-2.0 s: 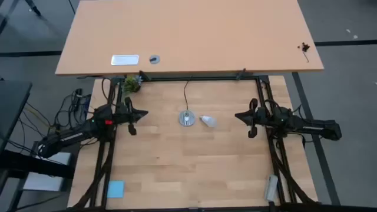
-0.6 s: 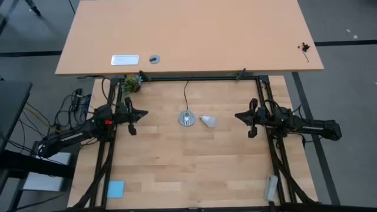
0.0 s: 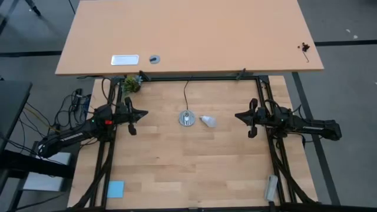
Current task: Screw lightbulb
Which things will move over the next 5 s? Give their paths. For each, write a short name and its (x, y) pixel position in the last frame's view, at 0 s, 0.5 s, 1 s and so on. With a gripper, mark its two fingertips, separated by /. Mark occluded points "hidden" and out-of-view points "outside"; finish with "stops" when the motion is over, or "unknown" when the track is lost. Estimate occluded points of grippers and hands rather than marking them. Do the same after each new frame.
robot's left gripper: (148, 113)/(148, 113) (148, 113)/(148, 113) (145, 108)/(145, 108) (143, 109)/(143, 109) (147, 102)/(147, 102) (151, 100)/(151, 100) (161, 98)/(162, 100) (184, 109)/(184, 113) (197, 116)/(196, 123) (203, 115)/(202, 122) (206, 115)/(204, 122)

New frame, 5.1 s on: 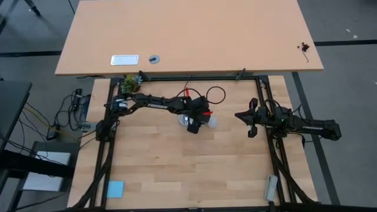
white light bulb: (209, 121) (212, 124) (215, 125) (223, 124) (233, 123) (234, 106) (230, 98) (225, 95) (209, 100) (192, 105) (183, 109)
robot's left gripper: (206, 115)/(204, 122) (206, 120)/(203, 127) (210, 122)/(209, 127) (221, 121)/(220, 125) (229, 120)/(228, 125) (229, 104)/(228, 109) (225, 89)/(224, 95) (219, 94)/(218, 100) (195, 98)/(195, 104) (181, 104)/(180, 110) (181, 108)/(180, 114)
robot's right gripper: (235, 115)/(235, 114) (235, 115)/(235, 114) (236, 114)/(236, 113) (236, 114)/(236, 113) (236, 113)/(236, 112) (252, 101)/(252, 100) (242, 100)/(242, 96) (227, 101)/(228, 96) (209, 105)/(210, 100) (198, 115)/(198, 107) (187, 118)/(188, 104)

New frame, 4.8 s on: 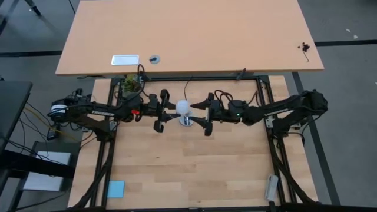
robot's right gripper: (188, 117)/(190, 105) (183, 119)/(184, 104) (179, 119)/(180, 104) (179, 117)/(180, 104) (178, 111)/(180, 99) (182, 108)/(185, 97) (180, 111)/(183, 102) stops

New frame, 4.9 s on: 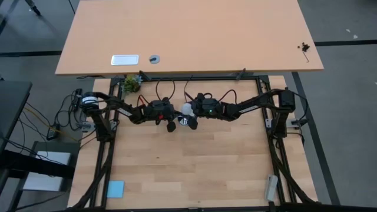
white light bulb: (187, 110) (188, 109) (189, 109) (191, 110) (196, 114) (208, 130) (224, 146) (224, 148) (225, 146) (225, 140) (226, 136)
round silver lamp socket: (186, 118) (186, 118) (187, 119) (189, 119) (191, 119) stops
robot's left gripper: (182, 113)/(182, 113) (182, 113)/(182, 114) (182, 116)/(182, 116) (184, 118)/(184, 119) (188, 119)/(188, 120) (189, 120)/(189, 121) (189, 120)/(189, 121) (189, 120)/(189, 120) (189, 121)/(190, 121) (192, 124)/(192, 124) (192, 124)/(192, 125)
robot's right gripper: (180, 114)/(184, 103) (182, 112)/(186, 101) (183, 111)/(186, 99) (189, 113)/(191, 101) (190, 115)/(193, 103) (193, 116)/(195, 104) (213, 132)/(215, 121) (215, 148)/(221, 139) (217, 146)/(222, 140) (215, 139)/(215, 138) (219, 138)/(220, 133)

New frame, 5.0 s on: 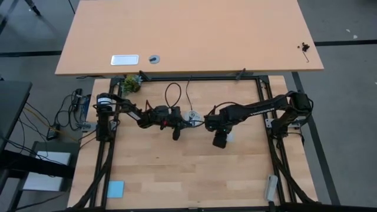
robot's left gripper: (192, 124)/(192, 125) (192, 125)/(192, 125) (192, 127)/(192, 128) (201, 130)/(201, 131) (203, 128)/(202, 133) (202, 125)/(201, 131) (202, 127)/(202, 133) (202, 127)/(202, 132) (202, 127)/(202, 131) (203, 123)/(203, 127) (198, 112)/(198, 115)
robot's right gripper: (219, 138)/(220, 133) (225, 140)/(225, 131) (226, 138)/(226, 131) (211, 133)/(211, 127) (207, 133)/(207, 127) (207, 135)/(207, 129) (204, 135)/(204, 129) (204, 135)/(204, 129) (204, 135)/(204, 128) (204, 128)/(204, 117) (214, 116)/(216, 106)

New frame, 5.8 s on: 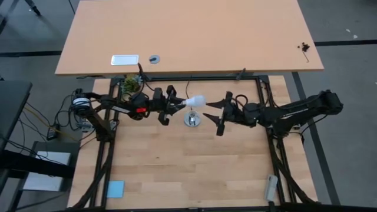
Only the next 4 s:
robot's left gripper: (185, 101)/(185, 105) (186, 103)/(185, 106) (188, 105)/(187, 109) (188, 107)/(187, 110) (189, 108)/(188, 112) stops
robot's right gripper: (203, 113)/(206, 104) (201, 104)/(201, 104) (200, 104)/(200, 102) (200, 101)/(200, 100) (199, 101)/(199, 100) (201, 101)/(202, 99) (196, 110)/(197, 101) (195, 110)/(196, 98) (192, 110)/(193, 99)

